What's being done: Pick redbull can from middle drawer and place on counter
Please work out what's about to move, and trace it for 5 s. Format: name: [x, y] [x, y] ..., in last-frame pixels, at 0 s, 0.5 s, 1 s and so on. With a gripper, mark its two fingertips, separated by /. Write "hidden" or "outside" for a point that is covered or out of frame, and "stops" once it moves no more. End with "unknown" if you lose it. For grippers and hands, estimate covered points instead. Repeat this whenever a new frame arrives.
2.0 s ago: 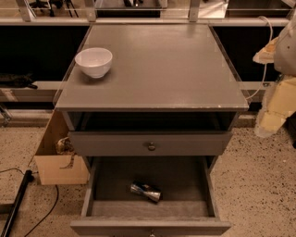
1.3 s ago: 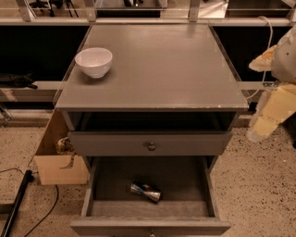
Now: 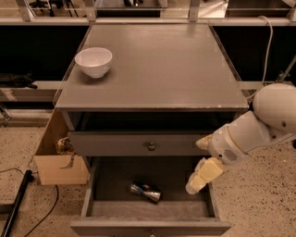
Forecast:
robot gripper: [189, 191]/[196, 144] [184, 195]/[190, 153] [182, 196]/[189, 156] [178, 197]/[186, 158] [172, 196]/[183, 161] [172, 202]/[185, 168] [172, 208]/[187, 175] [157, 200]/[176, 170] [156, 202]/[175, 171] [152, 203]/[171, 172] [149, 203]/[168, 173]

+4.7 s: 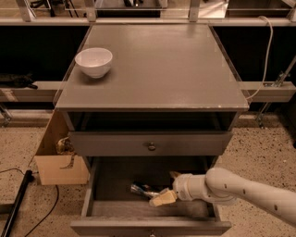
silver and blue Red Bull can: [146, 192] [146, 192] [146, 192] [146, 192] [146, 192] [146, 191] [147, 190] [147, 189] [147, 189] [148, 184] [155, 178]
robot gripper: [151, 203]/[170, 173] [148, 203]/[168, 174] [146, 203]/[166, 175] [144, 205]/[165, 177] [143, 205]/[165, 177] [144, 197]/[158, 182] [145, 194]/[154, 184] [146, 193]/[153, 184] [146, 193]/[153, 184] [147, 189]/[155, 180] [154, 184]/[162, 174]

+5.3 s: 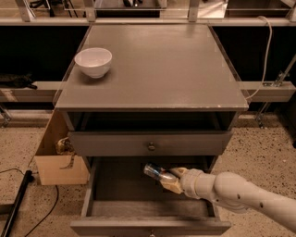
silver and blue Red Bull can: [161, 175] [169, 173] [174, 170] [179, 165] [179, 158] [178, 159] [171, 161] [169, 152] [168, 146] [168, 143] [168, 139]
robot gripper: [160, 181]/[169, 170] [168, 180]/[176, 168] [174, 177]/[182, 164] [179, 175]/[188, 158] [181, 170]/[189, 150] [179, 171]/[187, 151] [173, 172]/[180, 153] [171, 162]/[177, 143] [170, 156]/[177, 137] [170, 152]/[177, 134] [170, 149]/[177, 130]

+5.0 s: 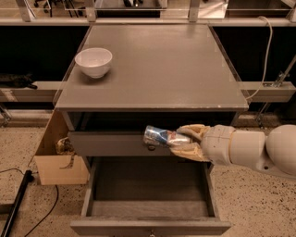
silver and blue Red Bull can: [168, 139] [164, 137] [171, 123] [183, 103] [196, 75] [196, 72] [192, 75] [188, 64] [186, 62] [185, 65] [183, 70]
robot gripper: [170, 149]/[177, 130] [167, 147]/[174, 128] [173, 134]/[181, 115] [184, 115]/[193, 96] [198, 88]/[209, 69] [198, 85]/[209, 66] [194, 88]/[203, 69] [191, 76]/[200, 57] [189, 72]/[197, 54] [187, 74]/[196, 58] [186, 79]/[194, 63]

